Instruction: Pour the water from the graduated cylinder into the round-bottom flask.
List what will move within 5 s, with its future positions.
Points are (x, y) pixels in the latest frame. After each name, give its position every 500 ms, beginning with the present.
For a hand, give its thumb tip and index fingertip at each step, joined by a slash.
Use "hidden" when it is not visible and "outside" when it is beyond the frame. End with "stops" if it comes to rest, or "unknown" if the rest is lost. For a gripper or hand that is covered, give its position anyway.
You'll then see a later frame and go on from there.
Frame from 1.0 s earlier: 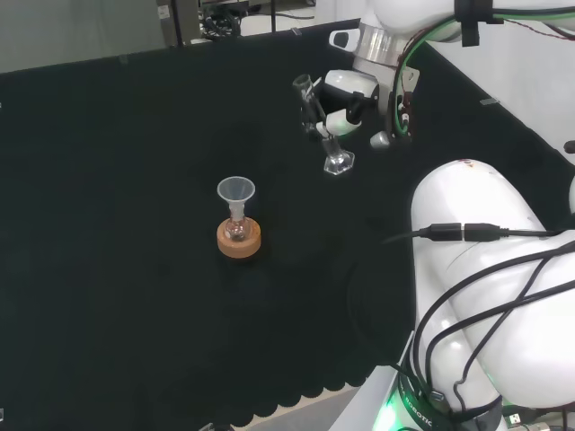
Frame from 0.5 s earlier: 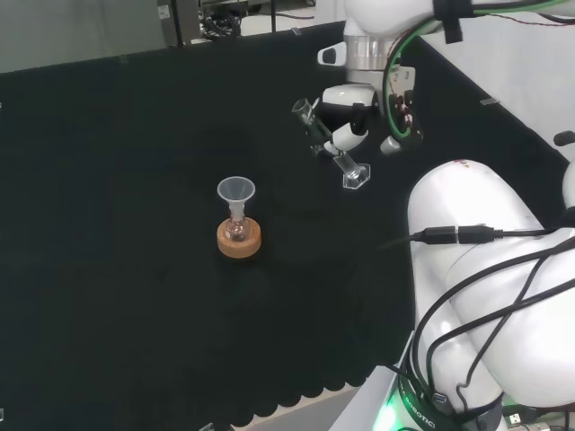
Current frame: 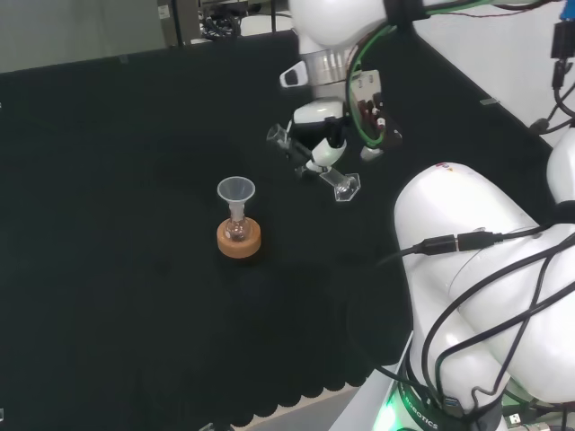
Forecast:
clear glass graduated cylinder: (312, 162) (308, 173) (304, 175) (300, 175) (296, 175) (298, 176) (299, 178) (300, 179) (302, 176) (301, 173) (300, 170)
robot hand: (309, 168)/(297, 165) (305, 179)/(293, 175) (300, 183)/(288, 177) (295, 185)/(283, 178) (289, 187)/(278, 179) (292, 187)/(279, 179) (294, 189)/(280, 181) (294, 190)/(280, 183) (297, 187)/(283, 181) (296, 185)/(282, 179) (296, 182)/(281, 177)

